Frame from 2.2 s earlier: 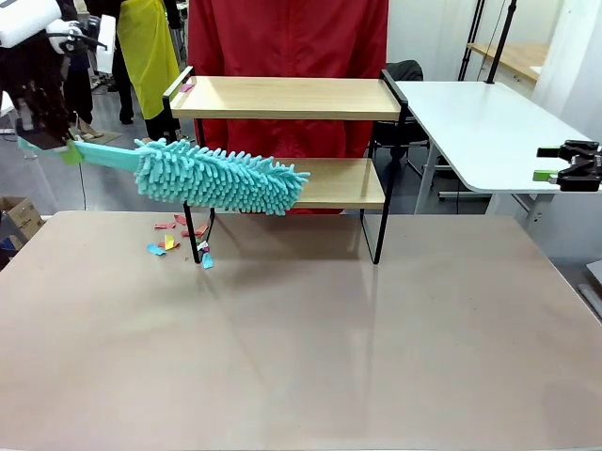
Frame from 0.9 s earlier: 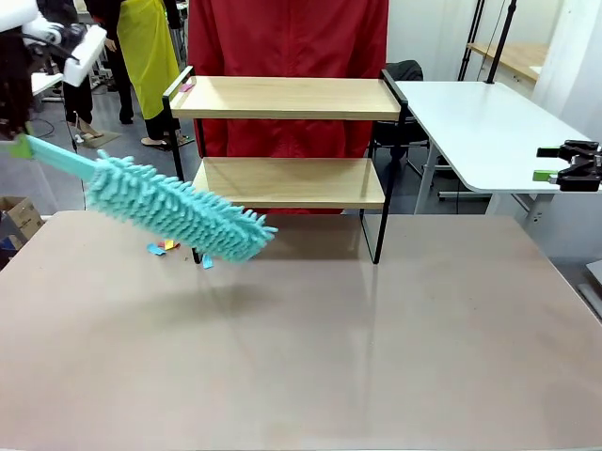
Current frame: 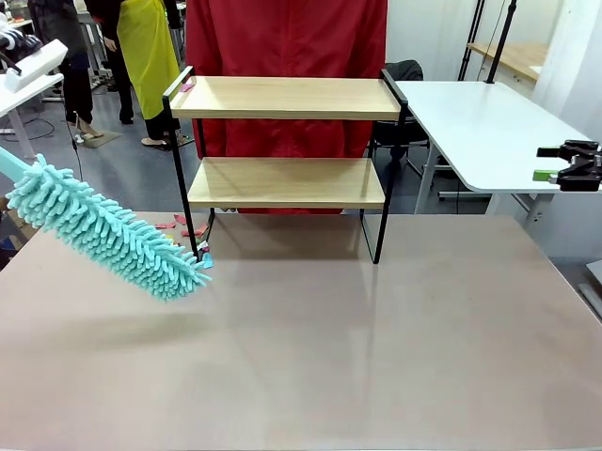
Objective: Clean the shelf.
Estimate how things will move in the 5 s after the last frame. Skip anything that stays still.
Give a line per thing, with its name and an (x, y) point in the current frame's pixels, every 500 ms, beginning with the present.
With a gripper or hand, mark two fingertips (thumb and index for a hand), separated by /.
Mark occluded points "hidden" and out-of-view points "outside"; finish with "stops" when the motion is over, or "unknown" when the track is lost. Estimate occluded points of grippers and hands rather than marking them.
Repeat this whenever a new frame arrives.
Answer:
turquoise microfiber duster: (96, 226) (96, 226) (96, 226) (96, 226) (100, 226) (124, 219) (170, 209) (209, 211) (248, 214) (280, 214) (302, 210)
robot's left gripper: outside outside outside outside outside outside (37, 173)/(42, 167) (90, 216)/(93, 210) (108, 225)/(110, 219) (162, 237)/(163, 231) (179, 237)/(180, 231)
robot's right gripper: (538, 155)/(535, 175) (538, 155)/(535, 175) (538, 155)/(535, 175) (538, 155)/(535, 175) (538, 155)/(535, 175) (526, 136)/(525, 157) (486, 125)/(499, 146) (462, 128)/(494, 136) (455, 136)/(486, 143) (445, 136)/(476, 149) (421, 143)/(446, 160)

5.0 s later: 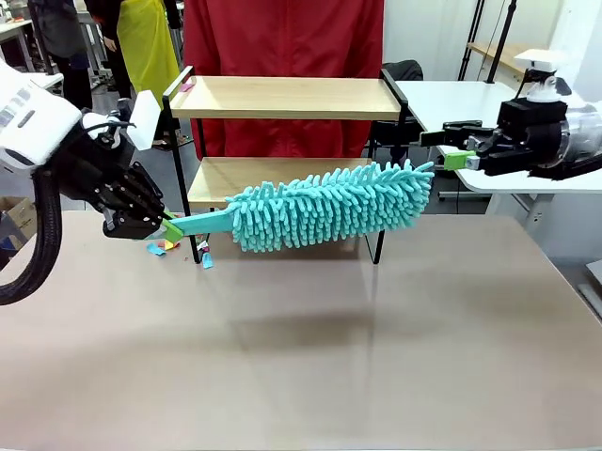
robot's right gripper: (421, 143)/(446, 160) (425, 167)/(442, 191) (416, 184)/(433, 211) (414, 179)/(431, 205) (419, 175)/(438, 202) (397, 177)/(413, 203) (379, 186)/(395, 211) (363, 192)/(375, 210) (361, 197)/(365, 203) stops

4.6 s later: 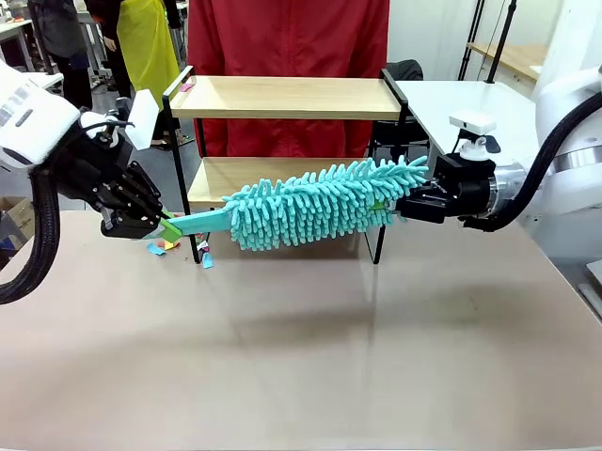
turquoise microfiber duster: (294, 208) (295, 209) (295, 210) (295, 209) (295, 207) (347, 107) (436, 8) (582, 8) (567, 28) (541, 84) (535, 123)
robot's left gripper: (177, 237)/(178, 231) (174, 243)/(178, 223) (166, 227)/(170, 200) (80, 181)/(91, 144) (24, 179)/(38, 142) (32, 181)/(45, 145) stops
robot's right gripper: (363, 199)/(366, 203) (363, 201)/(367, 205) (363, 202)/(367, 205) (363, 202)/(367, 206) (363, 202)/(367, 206) (394, 114)/(398, 119) (500, 6)/(500, 10) outside outside (580, 115)/(576, 113) (565, 144)/(561, 142)

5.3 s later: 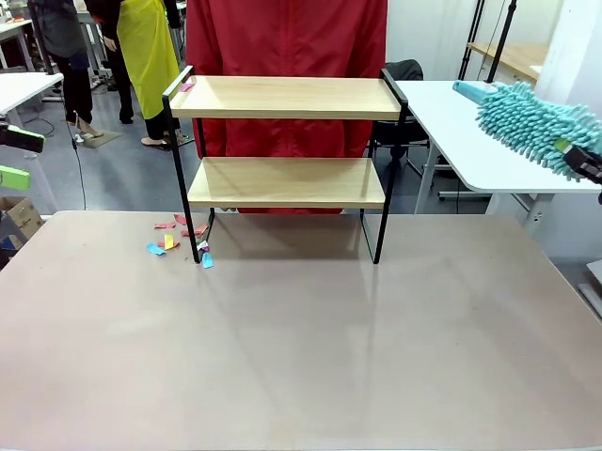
turquoise microfiber duster: (533, 126) (534, 125) (534, 125) (534, 125) (532, 124) (532, 126) (532, 127) (533, 128) (538, 127) (489, 154) (416, 187)
human hand: outside outside (483, 130)/(465, 163) (505, 83)/(483, 114) (491, 90)/(475, 107) (490, 91)/(474, 108) (489, 91)/(473, 109) (490, 93)/(474, 111) (493, 95)/(477, 114) (448, 129)/(436, 143) (388, 164)/(381, 172)
robot's right gripper: (563, 145)/(559, 143) (565, 145)/(561, 143) (565, 145)/(561, 143) (565, 145)/(561, 143) (566, 146)/(560, 142) (570, 147)/(556, 140) outside outside outside stops

